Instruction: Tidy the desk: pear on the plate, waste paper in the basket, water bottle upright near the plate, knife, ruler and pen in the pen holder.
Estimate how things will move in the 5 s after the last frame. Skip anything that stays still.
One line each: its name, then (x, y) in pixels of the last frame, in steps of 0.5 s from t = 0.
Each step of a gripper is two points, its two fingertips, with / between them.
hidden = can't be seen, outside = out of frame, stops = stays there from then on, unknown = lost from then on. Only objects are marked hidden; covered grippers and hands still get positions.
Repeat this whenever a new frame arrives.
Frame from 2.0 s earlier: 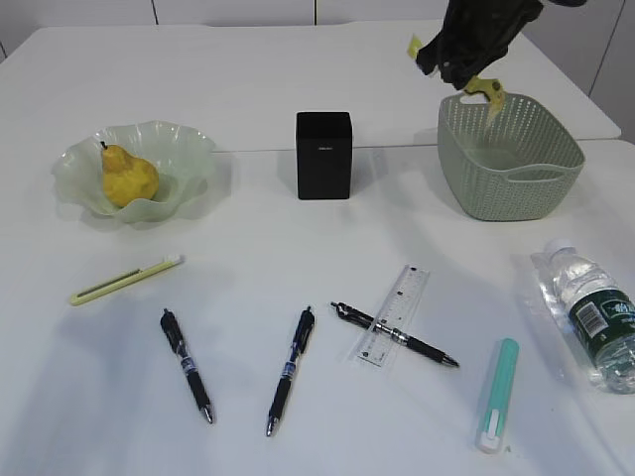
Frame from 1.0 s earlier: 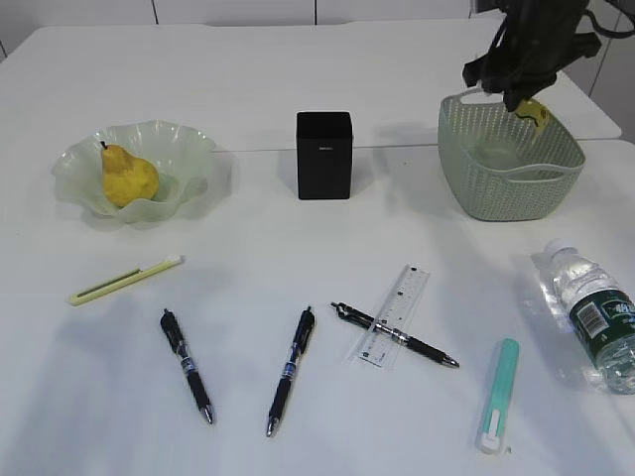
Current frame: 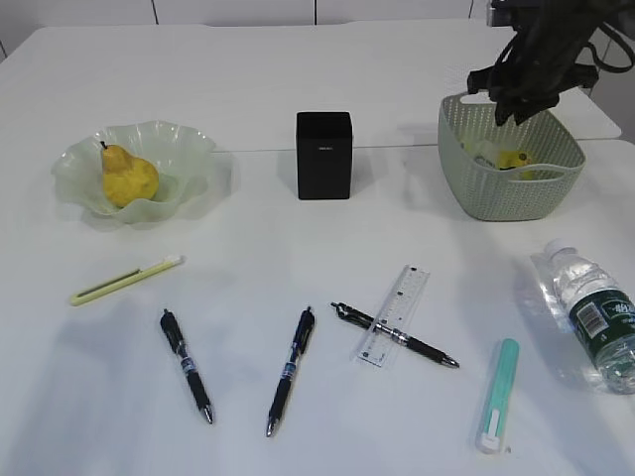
robot's right gripper: (508, 120)/(526, 119) (508, 131)/(532, 130) (523, 78)/(549, 79) (546, 68)/(574, 69) (589, 50)/(621, 51) (594, 113)/(633, 114) (594, 165)/outside (571, 191)/(633, 192) (557, 220)/(617, 221) (557, 243)/(616, 241) (561, 254)/(620, 251)

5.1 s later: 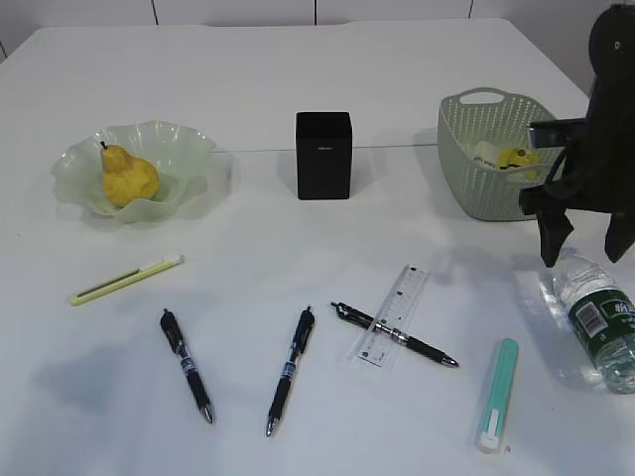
clear water bottle with green label: (596, 317) (596, 317) (596, 317) (596, 317) (597, 317) (598, 317) (598, 317) (599, 318) (602, 307) (600, 264) (585, 209)
robot's right gripper: (559, 260)/(616, 257) (556, 272)/(612, 268) (564, 272)/(619, 269) (559, 284)/(614, 280) (556, 295)/(610, 292) (559, 296)/(604, 293) (565, 296)/(601, 293) (565, 295)/(600, 293) (570, 298)/(607, 296) (571, 223)/(610, 225) (556, 146)/(594, 153)

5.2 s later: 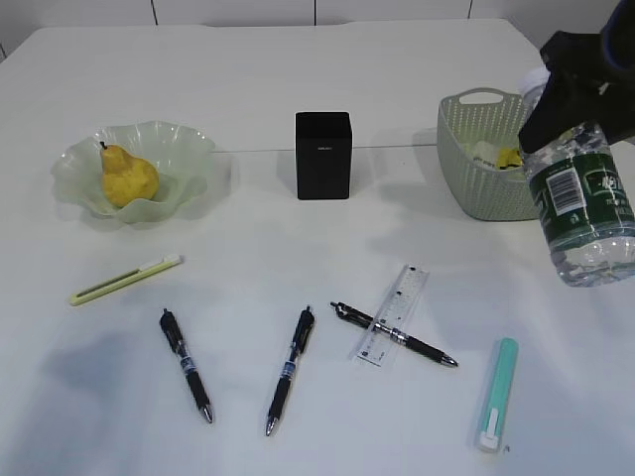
clear water bottle with green label: (577, 183) (493, 154) (426, 78) (390, 48) (371, 53) (345, 68) (326, 81) (320, 81) (317, 73) stops
robot's right gripper: (536, 141)/(572, 149) (453, 110)/(479, 120) outside/(414, 10) outside outside outside (314, 13)/(326, 19) (314, 12)/(326, 19) outside/(324, 5) stops

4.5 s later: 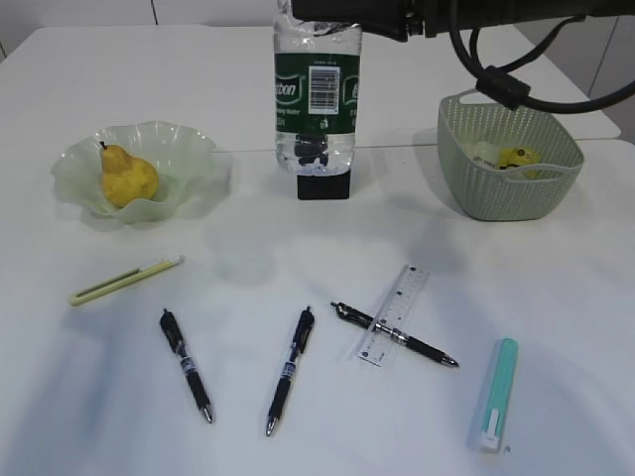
clear water bottle with green label: (316, 72) (317, 72) (317, 72) (317, 72) (318, 76) (324, 89) (319, 82) stops
robot's left gripper: outside outside outside/(11, 220) (60, 255)/(79, 265) (133, 255)/(146, 267) (138, 216)/(159, 235) (132, 151)/(169, 174) (149, 148)/(172, 164) (191, 154)/(204, 176) (202, 143)/(213, 164) (196, 148)/(211, 168)
robot's right gripper: outside/(324, 5) outside/(324, 5) outside/(324, 5) outside/(324, 5) outside/(324, 7) (315, 19)/(327, 23) (313, 7)/(324, 12) (312, 9)/(323, 13) (311, 14)/(322, 18) stops

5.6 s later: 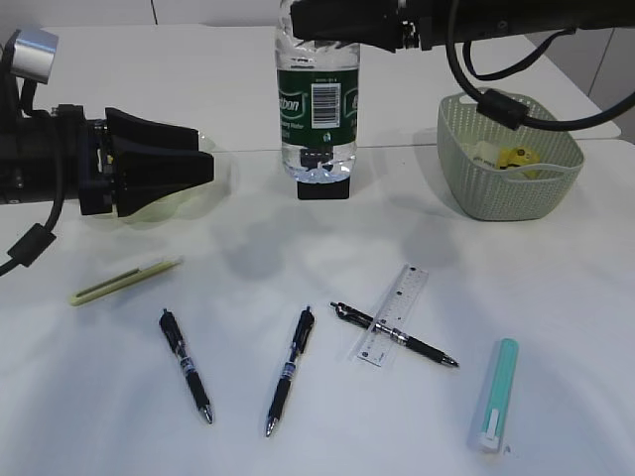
clear water bottle with green label: (317, 85) (317, 88) (286, 109) stops
robot's left gripper: (202, 142)/(213, 163) (198, 146)/(214, 161) (221, 138)/(238, 148) (265, 134)/(288, 149) (273, 137)/(289, 148) (274, 132)/(288, 141) (277, 133)/(291, 141) (277, 132)/(290, 140) (277, 133)/(290, 139) (277, 131)/(294, 132) (275, 133)/(294, 132)
robot's right gripper: (311, 15)/(322, 16) (311, 19)/(322, 20) (280, 52)/(292, 52) stops

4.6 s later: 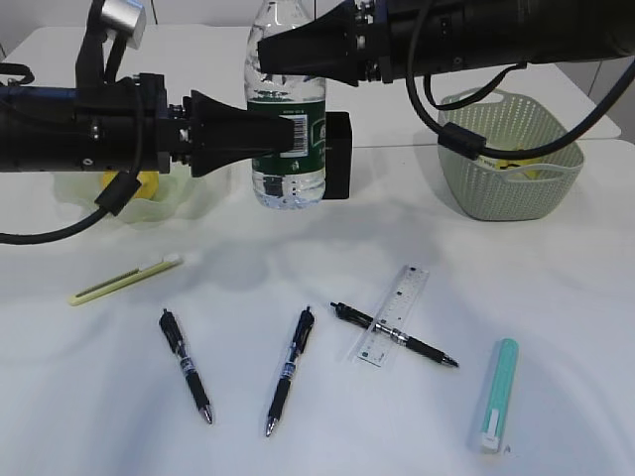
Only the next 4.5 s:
clear water bottle with green label: (286, 106) (285, 106) (285, 106) (286, 106) (285, 105) (275, 109) (270, 111) stops
robot's left gripper: (277, 131)/(294, 132) (274, 133)/(293, 133) (275, 125)/(293, 124) (277, 126)/(294, 125) (276, 130)/(295, 122) (287, 136)/(307, 126) (294, 136)/(315, 127) (294, 137)/(313, 130) stops
robot's right gripper: (277, 50)/(289, 50) (277, 50)/(289, 50) (277, 49)/(289, 50) (277, 49)/(289, 50) (277, 48)/(290, 49) (268, 51)/(280, 51) (259, 54)/(271, 55) stops

